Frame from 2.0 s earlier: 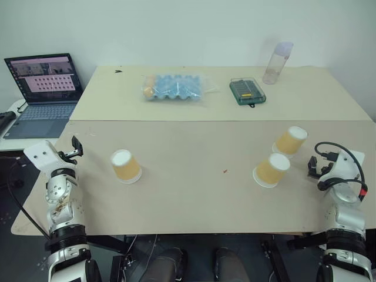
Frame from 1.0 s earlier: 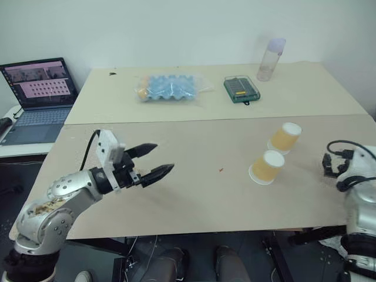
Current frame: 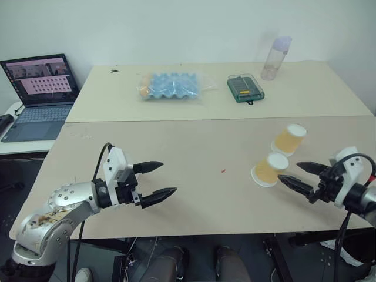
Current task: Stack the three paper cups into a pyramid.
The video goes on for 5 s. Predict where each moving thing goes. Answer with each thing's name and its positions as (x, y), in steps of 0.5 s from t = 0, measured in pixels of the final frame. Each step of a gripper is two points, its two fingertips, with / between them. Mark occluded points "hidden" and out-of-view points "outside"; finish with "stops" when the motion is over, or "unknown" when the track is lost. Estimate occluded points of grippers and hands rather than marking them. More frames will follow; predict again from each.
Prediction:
yellow paper cup: (269, 170) (269, 170) (267, 164) (254, 135) (214, 156) (204, 159) (204, 159) (204, 159) (204, 159) (201, 159) (200, 159)
yellow paper cup: (288, 140) (288, 140) (287, 140) (283, 139) (283, 139) (283, 139) (283, 139) (283, 139) (283, 139) (280, 138) (280, 137)
left gripper: (164, 164)/(177, 188) (162, 162)/(177, 185) (161, 160)/(176, 183) (161, 159)/(176, 182) (160, 157)/(176, 180) (159, 156)/(175, 178) (158, 155)/(175, 177) (158, 154)/(175, 175) (160, 150)/(176, 172) (161, 149)/(177, 171) (160, 148)/(176, 169)
right gripper: (277, 176)/(296, 164) (266, 169)/(285, 157) (257, 158)/(276, 147) (246, 131)/(266, 117) (205, 155)/(217, 139) (194, 162)/(206, 142) (230, 143)/(249, 129) (294, 111)/(323, 107) (286, 124)/(313, 127) (275, 134)/(299, 139) (274, 131)/(296, 135)

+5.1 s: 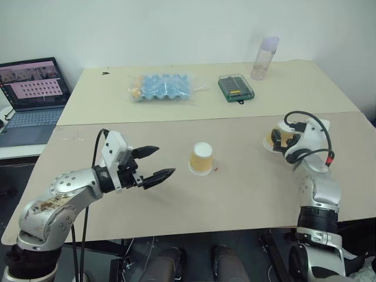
yellow paper cup: (280, 137) (279, 135) (282, 126) (269, 135) (240, 160) (226, 160) (224, 160) (223, 160) (224, 161) (228, 162) (229, 162)
left gripper: (160, 148)/(176, 169) (159, 149)/(175, 169) (158, 148)/(175, 169) (158, 148)/(175, 168) (158, 147)/(175, 168) (157, 147)/(175, 167) (157, 147)/(175, 167) (157, 147)/(175, 167) (150, 143)/(170, 160) (111, 130)/(144, 135) (86, 159)/(120, 159)
right gripper: (274, 130)/(295, 134) (272, 123)/(293, 128) (275, 113)/(294, 115) (261, 126)/(279, 119) (231, 159)/(247, 143) (217, 161)/(231, 145) (214, 160)/(226, 144) (213, 156)/(223, 138) (217, 148)/(227, 125) (232, 166)/(241, 139) (246, 162)/(256, 139)

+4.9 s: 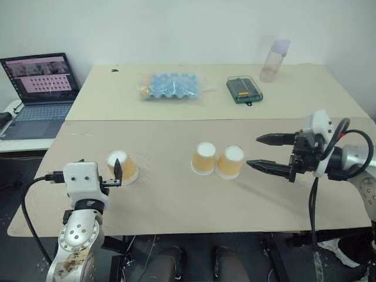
yellow paper cup: (122, 167) (122, 167) (122, 167) (121, 167) (132, 140) (201, 96) (212, 114) (222, 133) (222, 136) stops
left gripper: (83, 159)/(117, 158) (101, 160)/(132, 161) (104, 153)/(133, 155) (108, 149)/(129, 150) (120, 120)/(140, 123) (202, 70)/(217, 82) (219, 91)/(229, 105) (236, 113)/(240, 128) (236, 117)/(240, 132) (234, 115)/(239, 135) (231, 90)/(240, 108)
right gripper: (246, 162)/(256, 139) (247, 163)/(257, 140) (250, 165)/(261, 143) (251, 163)/(264, 142) (252, 158)/(267, 138) (251, 152)/(270, 135) stops

